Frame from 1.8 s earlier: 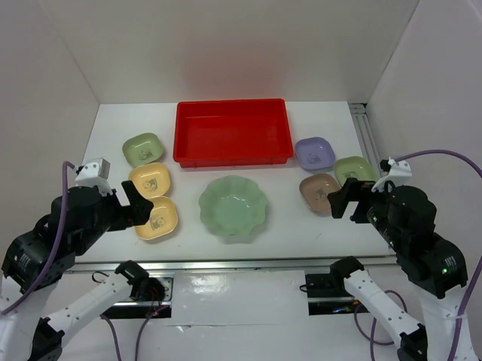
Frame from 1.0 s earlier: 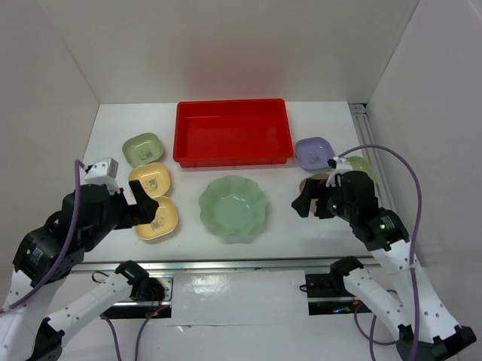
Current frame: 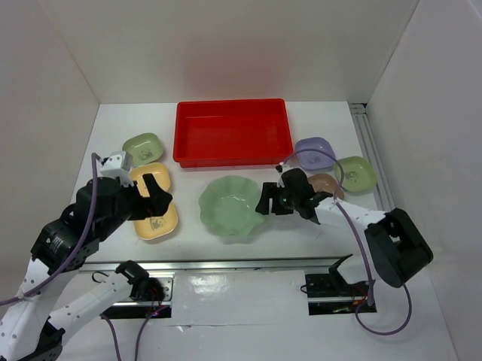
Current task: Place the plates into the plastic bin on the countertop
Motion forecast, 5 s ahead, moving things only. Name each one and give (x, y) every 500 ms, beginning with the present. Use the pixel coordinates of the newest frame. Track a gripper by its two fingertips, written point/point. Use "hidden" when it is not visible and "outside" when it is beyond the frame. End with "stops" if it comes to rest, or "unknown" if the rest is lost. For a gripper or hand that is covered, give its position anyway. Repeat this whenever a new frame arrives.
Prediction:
large green scalloped plate: (233, 205) (233, 213) (224, 190) (231, 150) (235, 123) stops
yellow square plate: (156, 218) (156, 218) (156, 218) (156, 218) (156, 218) (156, 218) (156, 218) (156, 218) (156, 218) (161, 232) (174, 200)
robot's left gripper: (143, 196)/(171, 194) (140, 197)/(169, 195) (142, 199)/(171, 198) (156, 208)/(181, 210) (161, 212)/(185, 215) (162, 210)/(189, 208) (173, 209)/(198, 201) (167, 212)/(191, 202) (167, 217)/(186, 208) (179, 221)/(179, 221) (192, 201)/(192, 201)
robot's right gripper: (256, 209)/(271, 209) (256, 207)/(258, 207) (251, 185)/(252, 185) (255, 117)/(256, 117) (254, 118)/(260, 121) (251, 103)/(269, 107) (254, 141)/(273, 135) (256, 152)/(275, 143) (256, 159)/(274, 149) (258, 158)/(277, 148) (259, 154)/(280, 145)

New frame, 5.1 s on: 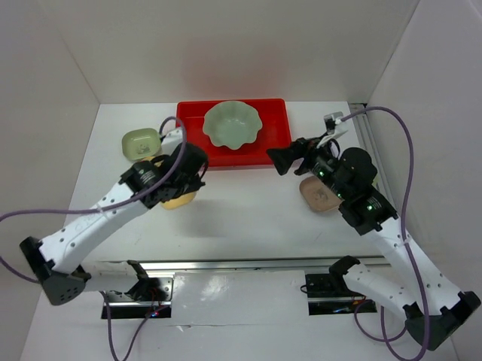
yellow square plate: (177, 191) (203, 129) (221, 104) (233, 124) (235, 131) stops
brown square plate: (322, 193) (322, 193) (322, 193) (322, 193) (322, 193) (322, 193) (322, 193) (321, 193) (316, 202) (287, 178) (256, 129)
robot's left gripper: (196, 179)/(196, 179) (228, 130)/(228, 130) (242, 113)/(242, 113) (237, 118)/(247, 119) (230, 107)/(255, 108) (200, 166)/(227, 163) (194, 186)/(222, 186) (190, 185)/(219, 184) (189, 183)/(217, 183) (188, 184)/(216, 184) (169, 193)/(197, 186)
robot's right gripper: (267, 148)/(289, 142) (333, 130)/(358, 135) (334, 136)/(361, 142) (330, 139)/(358, 145) (315, 139)/(343, 148) (293, 164)/(318, 172) (287, 194)/(310, 199) (295, 197)/(306, 200) (296, 196)/(296, 196) (270, 181)/(270, 181) (243, 113)/(243, 113)

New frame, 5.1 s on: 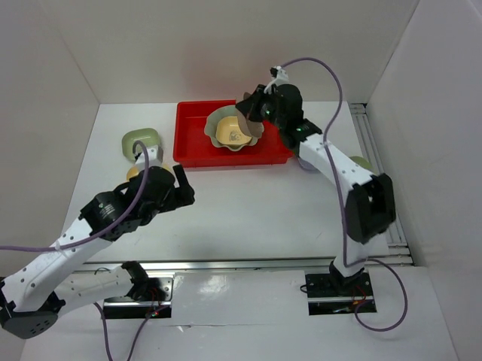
brown square plate: (250, 116) (232, 115) (237, 120) (238, 124) (237, 118) (232, 129) stops
purple square plate: (315, 153) (315, 153) (315, 153) (315, 153) (315, 153) (315, 153) (315, 153) (315, 153) (315, 153) (311, 150) (306, 143)
robot's left gripper: (164, 196)/(193, 189) (162, 205)/(190, 199) (162, 206)/(191, 201) (162, 207)/(191, 203) (162, 207)/(191, 202) (162, 207)/(191, 202) (160, 208)/(189, 203) (175, 207)/(203, 202) (182, 205)/(210, 201) stops
robot's right gripper: (237, 105)/(237, 105) (222, 101)/(222, 101) (226, 104)/(226, 104) (225, 107)/(225, 107) (226, 102)/(226, 102) (213, 101)/(234, 106) (233, 98)/(257, 104) (318, 126)/(339, 139) (317, 152)/(333, 165) (315, 160)/(323, 170) (317, 156)/(317, 156)

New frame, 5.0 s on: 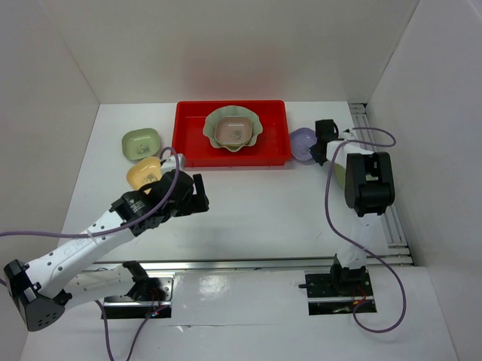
purple square plate: (306, 144) (315, 119) (276, 101) (238, 115) (233, 126) stops
green square plate: (355, 174) (355, 174) (355, 174) (355, 174) (355, 174) (355, 174) (355, 174) (355, 175) (355, 177) (354, 180) (325, 130)
robot's left gripper: (180, 204)/(207, 200) (180, 204)/(207, 201) (179, 206)/(206, 202) (170, 208)/(198, 205) (168, 208)/(197, 205) (171, 208)/(198, 205) (180, 205)/(207, 202) (181, 187)/(205, 178) (178, 183)/(201, 173) (179, 184)/(203, 175) (169, 190)/(193, 182)
robot's right gripper: (316, 157)/(316, 157) (330, 131)/(330, 131) (294, 109)/(294, 109) (253, 115)/(253, 115) (246, 116)/(261, 120) (262, 103)/(287, 111) (341, 157)/(362, 172) (331, 169)/(351, 179) (328, 178)/(341, 184) (339, 173)/(339, 173) (315, 114)/(315, 114)

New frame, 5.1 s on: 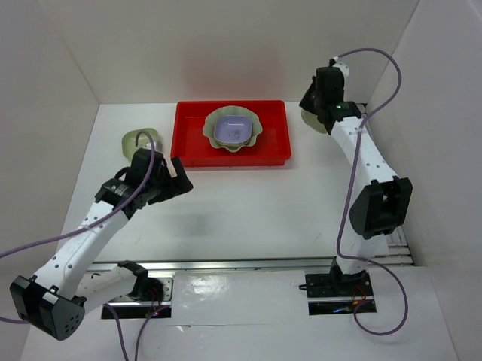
green square plate: (318, 117) (241, 106) (237, 113) (229, 125) (233, 127) stops
yellow square plate: (149, 176) (149, 176) (149, 176) (149, 176) (149, 176) (149, 176) (149, 176) (145, 177) (136, 191) (150, 165) (180, 129)
robot's left gripper: (166, 193)/(191, 184) (155, 197)/(181, 189) (150, 198)/(177, 190) (150, 199)/(177, 191) (147, 199)/(174, 191) (152, 170)/(180, 166) (147, 179)/(171, 178) (149, 181)/(167, 180) (149, 190)/(149, 190) (166, 152)/(167, 152) (212, 120)/(212, 120)
robot's right gripper: (305, 101)/(305, 101) (229, 99)/(229, 99) (226, 106)/(226, 106) (217, 103)/(233, 108) (219, 109)/(242, 113) (254, 134)/(280, 133) (260, 143)/(285, 138) (261, 144)/(286, 139) (261, 144)/(286, 139) (273, 138)/(300, 136) (317, 129)/(346, 135)

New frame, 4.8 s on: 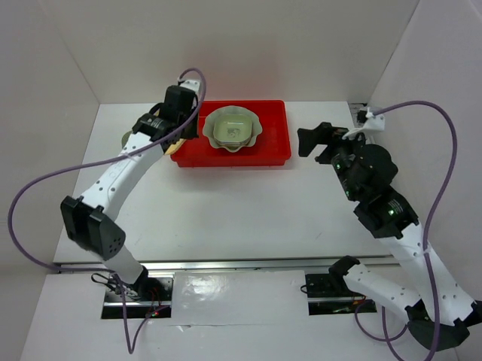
yellow square plate: (167, 135) (198, 121) (225, 110) (231, 123) (233, 127) stops
green square plate: (141, 144) (141, 144) (141, 144) (141, 144) (141, 144) (141, 144) (141, 143) (140, 140) (173, 101) (224, 95) (243, 115)
robot's left gripper: (192, 129)/(192, 129) (228, 127)/(228, 127) (243, 119)/(244, 119) (236, 113)/(252, 126) (152, 89)/(177, 81) (106, 135)/(126, 120) (113, 165)/(131, 153) (126, 150)/(126, 150) (131, 118)/(131, 118) (205, 101)/(205, 101) (226, 122)/(226, 122)
robot's right gripper: (299, 128)/(328, 131) (325, 133)/(353, 139) (321, 134)/(350, 140) (320, 135)/(349, 141) (309, 141)/(338, 144) (282, 156)/(308, 153) (282, 157)/(308, 153) (284, 157)/(309, 153) (290, 157)/(316, 155) (299, 158)/(326, 158) (304, 158)/(331, 159)

